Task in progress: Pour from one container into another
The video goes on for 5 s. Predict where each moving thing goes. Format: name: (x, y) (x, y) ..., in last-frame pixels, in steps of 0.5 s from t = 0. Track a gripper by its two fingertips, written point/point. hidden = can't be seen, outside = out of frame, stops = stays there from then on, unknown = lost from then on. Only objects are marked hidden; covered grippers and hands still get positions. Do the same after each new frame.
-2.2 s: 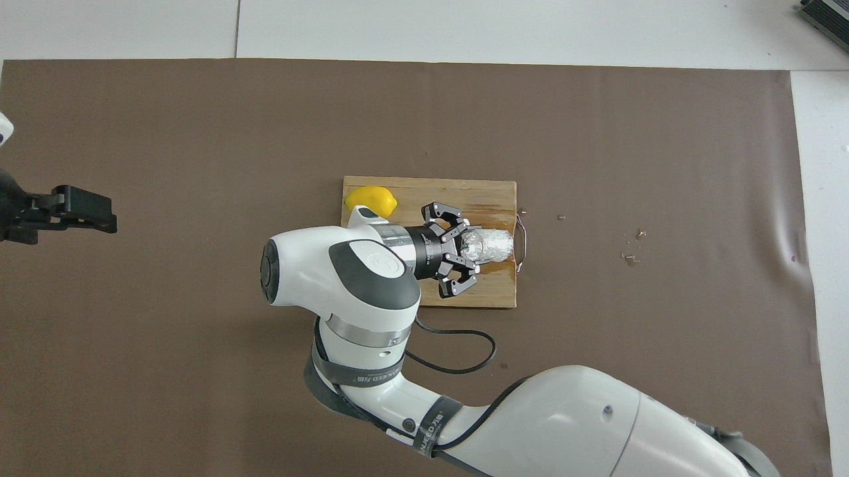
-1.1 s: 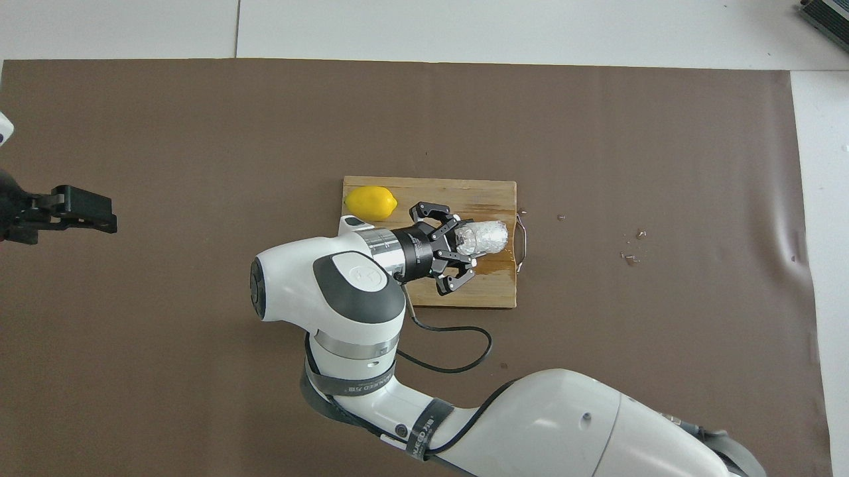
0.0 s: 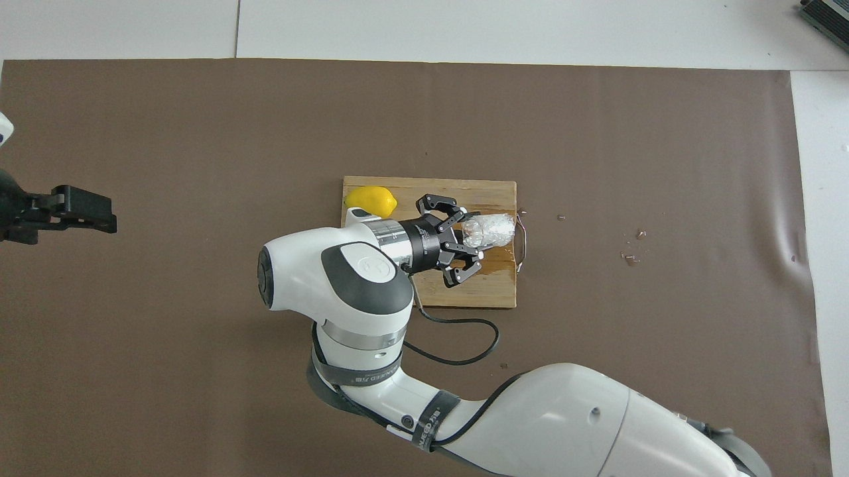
clear textured glass: (490, 231) (513, 217) (532, 208) hidden (622, 172) (642, 189) (645, 209) (638, 227) (635, 235) stops
robot's right gripper: (476, 215)/(487, 243) (495, 203)/(504, 232) (528, 179)/(528, 211) (576, 145)/(567, 176) (624, 153)/(609, 180) (662, 172)/(644, 194) (652, 200)/(633, 218) (650, 216)/(632, 234) stops

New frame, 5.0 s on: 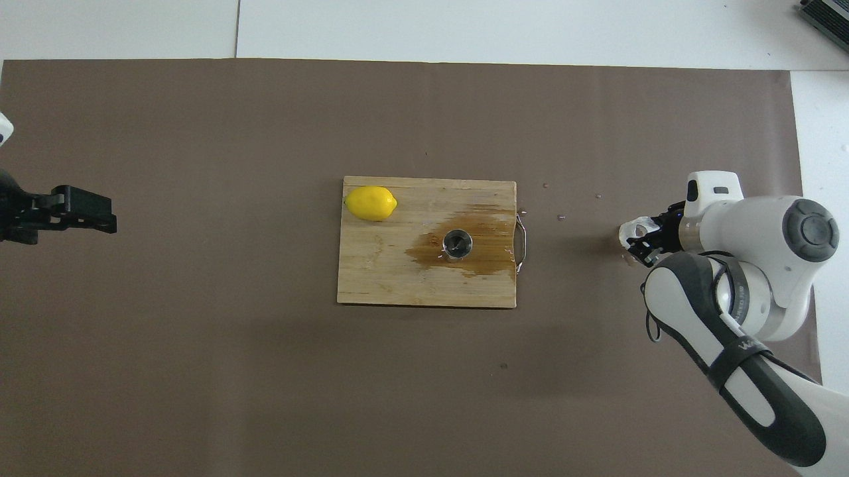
robot's right gripper: (648, 222)/(631, 240) (649, 222)/(631, 240) (656, 218)/(627, 246) (663, 214)/(628, 243) (688, 198)/(650, 228) (729, 185)/(683, 209) (771, 199)/(714, 211) (811, 212)/(747, 220) (792, 223)/(726, 229) (822, 220)/(754, 222) (826, 210)/(757, 212)

